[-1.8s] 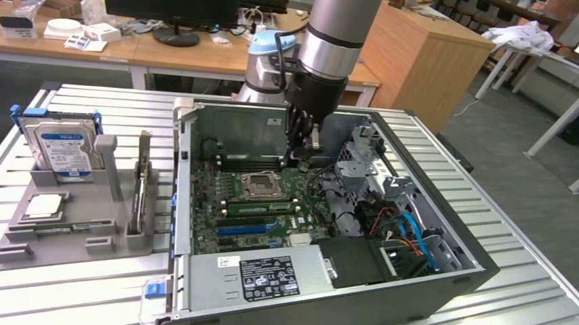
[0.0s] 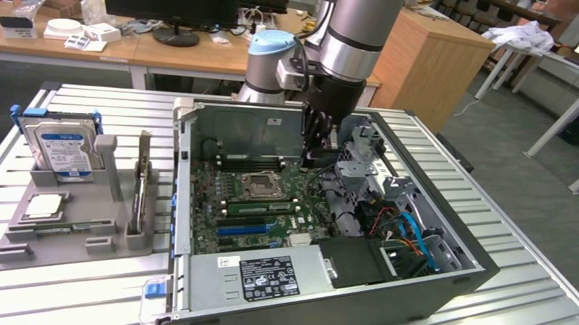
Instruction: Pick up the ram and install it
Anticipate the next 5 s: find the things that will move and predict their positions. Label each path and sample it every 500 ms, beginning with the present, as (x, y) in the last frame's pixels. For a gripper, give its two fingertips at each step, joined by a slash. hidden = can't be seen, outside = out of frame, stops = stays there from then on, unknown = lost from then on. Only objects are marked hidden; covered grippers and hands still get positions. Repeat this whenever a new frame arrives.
gripper: (305, 165)/(305, 165) (305, 165)/(305, 165) (305, 166)/(305, 167) (304, 168)/(304, 168) (303, 170)/(303, 170) (303, 172)/(303, 172) (302, 173)/(302, 174) (301, 176)/(301, 176) (301, 178)/(301, 178) stops

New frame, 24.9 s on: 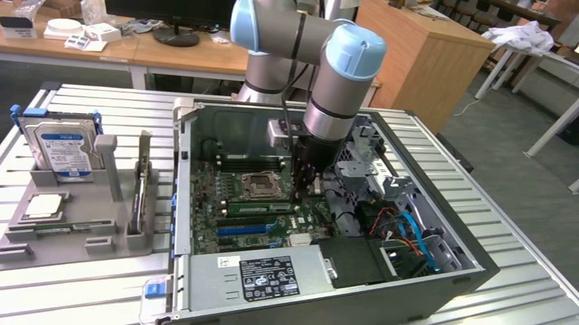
gripper: (294, 202)/(294, 202) (295, 199)/(295, 199) (296, 196)/(296, 196) (297, 195)/(297, 195) (297, 194)/(297, 195) (295, 195)/(295, 195) (288, 195)/(288, 195) (280, 195)/(280, 195) (272, 196)/(272, 196) (265, 196)/(265, 196) (259, 196)/(259, 196)

